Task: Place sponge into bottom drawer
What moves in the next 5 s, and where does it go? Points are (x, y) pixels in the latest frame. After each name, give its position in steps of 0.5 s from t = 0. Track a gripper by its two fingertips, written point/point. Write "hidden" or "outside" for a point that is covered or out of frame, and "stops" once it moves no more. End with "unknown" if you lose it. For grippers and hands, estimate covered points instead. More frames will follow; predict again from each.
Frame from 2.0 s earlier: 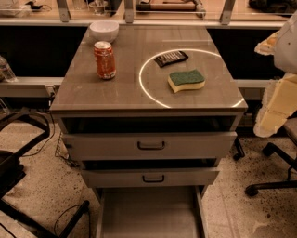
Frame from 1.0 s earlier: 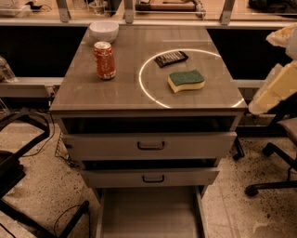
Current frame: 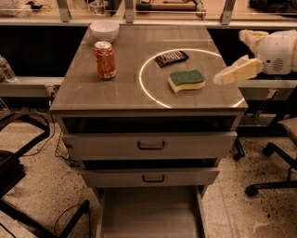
green and yellow sponge: (186, 80) (186, 80) (186, 80) (186, 80) (186, 80) (184, 82) (179, 85) (179, 85) (184, 83) (212, 83) (240, 107)
robot gripper: (216, 80)/(241, 34) (208, 79)/(231, 36) (194, 80)/(214, 42) (182, 86)/(199, 51) (181, 96)/(196, 62) (181, 96)/(192, 70) (180, 93)/(186, 74) (179, 93)/(186, 75) (184, 90)/(191, 72) (212, 91)/(221, 71) (239, 117)/(249, 95)

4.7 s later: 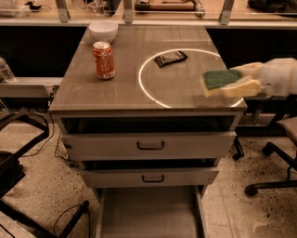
green and yellow sponge: (222, 83) (250, 119) (255, 168) (242, 177) (237, 178) (232, 186) (217, 217) (192, 236) (173, 235) (162, 231) (156, 227)
robot gripper: (222, 91)/(231, 71) (248, 131)/(259, 107) (252, 180)/(264, 159) (239, 188)/(252, 169) (234, 188)/(248, 171) (229, 197)/(244, 179) (215, 229)/(229, 209) (190, 236)/(201, 228) (172, 236)/(182, 227) (160, 236)/(170, 221) (148, 236)/(164, 216)

